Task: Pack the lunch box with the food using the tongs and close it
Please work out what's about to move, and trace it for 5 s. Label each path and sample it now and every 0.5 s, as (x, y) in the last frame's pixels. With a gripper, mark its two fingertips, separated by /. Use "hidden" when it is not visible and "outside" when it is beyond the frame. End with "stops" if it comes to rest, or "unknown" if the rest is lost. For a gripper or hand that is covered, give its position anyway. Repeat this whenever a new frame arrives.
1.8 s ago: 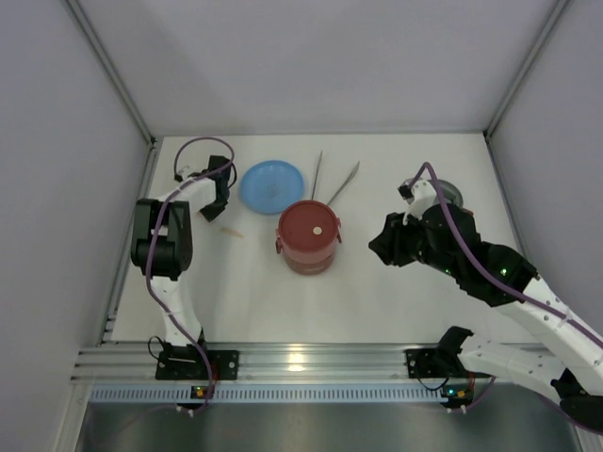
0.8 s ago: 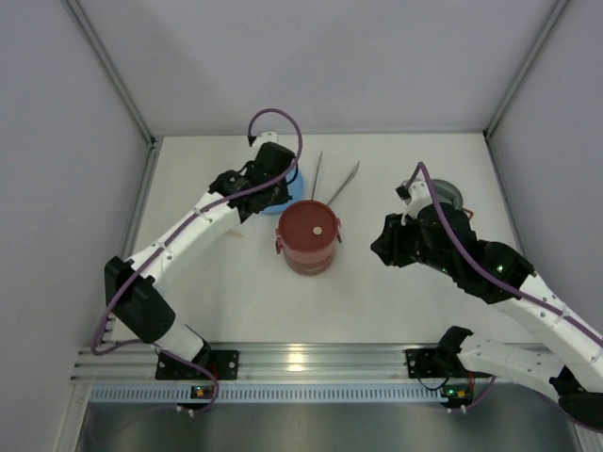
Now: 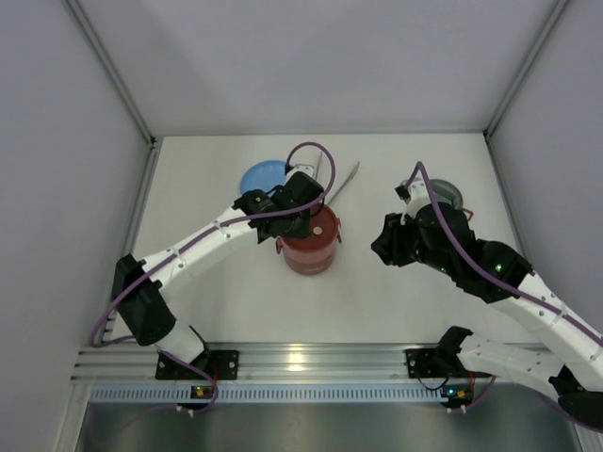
flat beige utensil handle: hidden hidden hidden (232, 232) (232, 232) (232, 232) (232, 230) (232, 228) (233, 226) (234, 211) (258, 196)
robot's left gripper: (298, 229)/(302, 230) (301, 234)/(310, 236) (285, 218)/(299, 219) (212, 229)/(224, 222) (225, 238)/(233, 231) (227, 236)/(234, 228) (229, 231)/(235, 224) (228, 228)/(234, 223) (229, 227)/(232, 224) (229, 215)/(232, 213) (252, 189)/(256, 188)

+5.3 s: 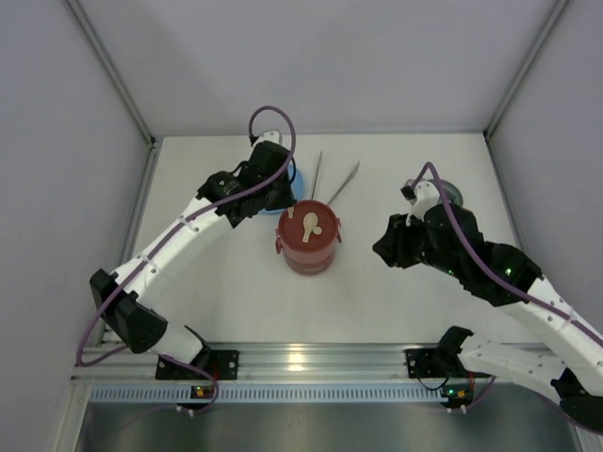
flat beige utensil handle: (290, 206) (296, 223) (296, 226) stops
robot's left gripper: (287, 198)/(291, 197) (292, 217)/(297, 216) (293, 223)/(297, 223) (291, 222)/(302, 222) (268, 189)/(282, 188) (246, 206)/(258, 203) (228, 232)/(242, 231) (219, 239)/(234, 239) stops
robot's right gripper: (375, 245)/(383, 242) (376, 244)/(384, 241) (376, 244)/(384, 241) (375, 244)/(384, 241) (377, 239)/(387, 236) (416, 195)/(430, 200) (440, 176)/(451, 189) (438, 180)/(444, 196) stops

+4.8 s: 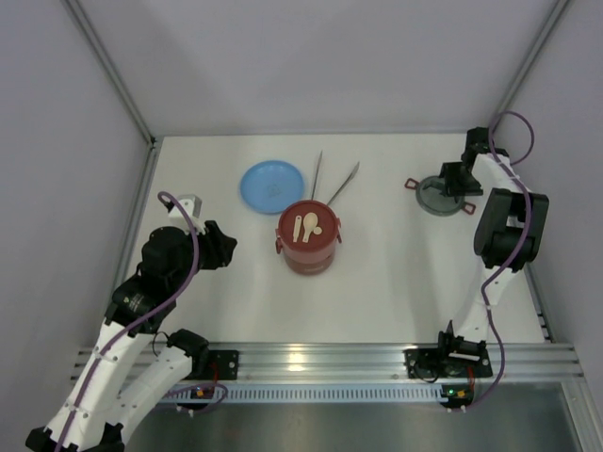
transparent gray lid with red latches: (440, 195) (443, 193) (442, 186) (424, 160) (388, 170) (346, 190) (317, 208) (311, 219) (307, 222) stops
robot's right gripper: (441, 180)/(442, 195) (439, 187)/(440, 194) (444, 178)/(446, 184) (431, 157)/(434, 163) (364, 160)/(367, 167) (328, 182)/(332, 190) (314, 199)/(317, 207) (309, 212)/(312, 219) (298, 214)/(302, 221) stops

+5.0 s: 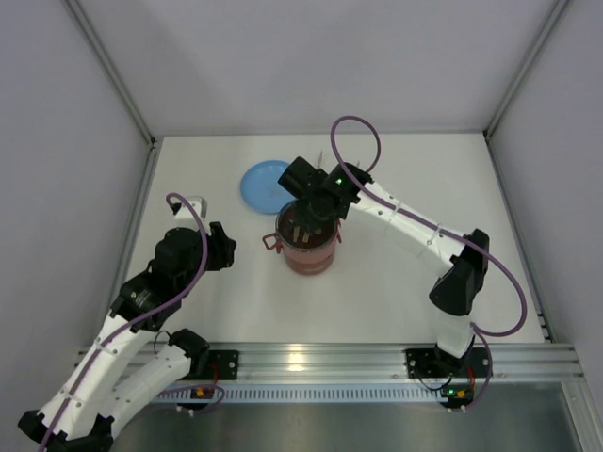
robot's left gripper: (218, 243)/(234, 242) (219, 243)/(235, 243) (221, 244)/(237, 243) (243, 249)/(255, 252) (284, 240)/(295, 243) (283, 222)/(295, 225) (283, 222)/(296, 225) (285, 224)/(297, 227) (284, 223)/(297, 226) (280, 223)/(293, 226) (278, 216)/(291, 219)
robot's right gripper: (298, 217)/(302, 224) (296, 206)/(305, 226) (298, 182)/(305, 204) (378, 145)/(390, 164) (380, 150)/(397, 161) (379, 159)/(396, 167) (379, 161)/(396, 169) (377, 163)/(394, 171) (361, 174)/(376, 178) (350, 184)/(364, 186) (337, 204)/(350, 204)

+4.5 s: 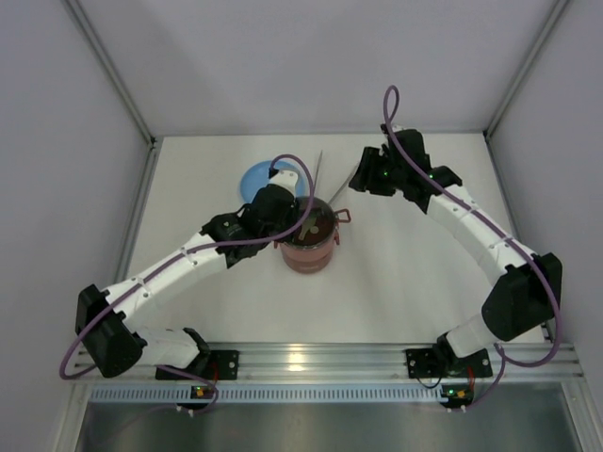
robot's left gripper: (280, 222)/(293, 225) (277, 216)/(290, 219) (274, 212)/(287, 215) (270, 211)/(283, 213) (270, 211)/(283, 213) (270, 211)/(283, 213) (270, 211)/(283, 213) (270, 211)/(283, 213) (270, 211)/(283, 213) (269, 213)/(284, 216) (267, 216)/(283, 219)
robot's right gripper: (350, 185)/(363, 187) (336, 205)/(349, 205) (331, 215)/(343, 214) (328, 235)/(339, 233) (340, 227)/(351, 225) (340, 240)/(354, 235) (322, 246)/(336, 237) (313, 240)/(328, 230) (312, 242)/(325, 232) stops

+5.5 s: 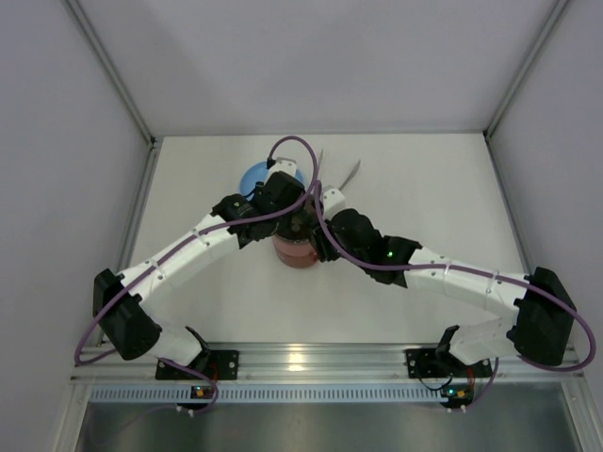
robot's left gripper: (266, 217)/(282, 220) (266, 218)/(282, 221) (265, 219)/(281, 222) (264, 220)/(280, 223) (251, 223)/(272, 226) (225, 226)/(239, 223) stops
robot's right gripper: (311, 242)/(323, 234) (307, 246)/(319, 238) (302, 252)/(314, 243) (300, 253)/(313, 245) (299, 252)/(313, 243) (306, 249)/(323, 238) (287, 224)/(307, 212) (283, 221)/(302, 210) (290, 216)/(298, 213) stops

